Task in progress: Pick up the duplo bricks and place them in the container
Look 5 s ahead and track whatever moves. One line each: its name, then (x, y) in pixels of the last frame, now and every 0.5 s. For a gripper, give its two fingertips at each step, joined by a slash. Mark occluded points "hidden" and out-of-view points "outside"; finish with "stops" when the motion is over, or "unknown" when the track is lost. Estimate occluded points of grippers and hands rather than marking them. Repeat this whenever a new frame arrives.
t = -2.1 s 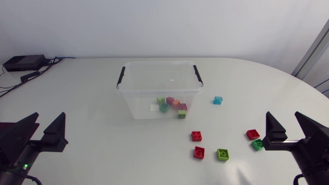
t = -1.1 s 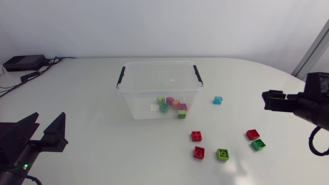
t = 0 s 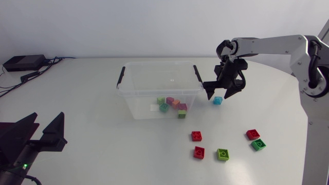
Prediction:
translucent blue duplo brick: (218, 101) (218, 101) (222, 95) (202, 73) (180, 79) (169, 108) stops
red duplo brick: (253, 135) (253, 135) (253, 135) (253, 135) (253, 135) (253, 135) (253, 135) (230, 115) (201, 90) (179, 77) (184, 103)
robot's right gripper: (208, 101)/(225, 100) (212, 100)/(225, 99) (216, 106)/(222, 106) (197, 62)/(205, 61) (173, 69)/(192, 64) (247, 115)/(272, 111) (245, 140)/(265, 136) (249, 136)/(255, 134) (208, 70)/(216, 68) (170, 77)/(184, 72) (241, 112)/(261, 104)

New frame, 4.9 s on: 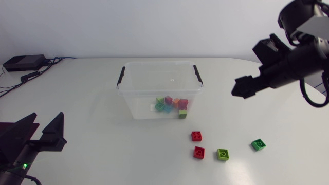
green duplo brick: (259, 145) hidden (258, 143) (224, 110) (181, 69) (174, 112) stops
red duplo brick: (199, 153) (199, 153) (199, 153) (199, 153) (199, 153) (199, 153) (199, 153) (199, 153) (196, 116) (178, 72) (154, 111)
green duplo brick: (160, 107) (160, 107) (160, 107) (160, 107) (160, 107) (154, 103) stops
robot's right gripper: (228, 96)/(249, 88) (252, 146)/(270, 139) (255, 150)/(263, 147) (233, 96)/(240, 92) (179, 76)/(186, 74) (198, 93)/(215, 78) (204, 165)/(210, 142) (198, 169)/(202, 151) (197, 129)/(200, 121) (176, 80)/(181, 76) (199, 93)/(211, 73)

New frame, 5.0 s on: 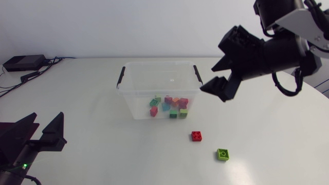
red duplo brick: (196, 136) (196, 136) (196, 137) (185, 79) (165, 84) (152, 107) stops
lime green duplo brick: (223, 155) (223, 155) (223, 155) (223, 155) (223, 155) (223, 155) (223, 155) (197, 121) (172, 87) (160, 91) (159, 104)
robot's right gripper: (199, 93)/(211, 73) (202, 148)/(203, 127) (197, 144)/(196, 136) (183, 87)/(185, 79) (160, 81)/(169, 71) (211, 135)/(217, 113) (221, 171)/(221, 150) (209, 118)/(210, 110) (168, 75)/(173, 70) (171, 59)/(188, 46) (256, 65)/(286, 57)

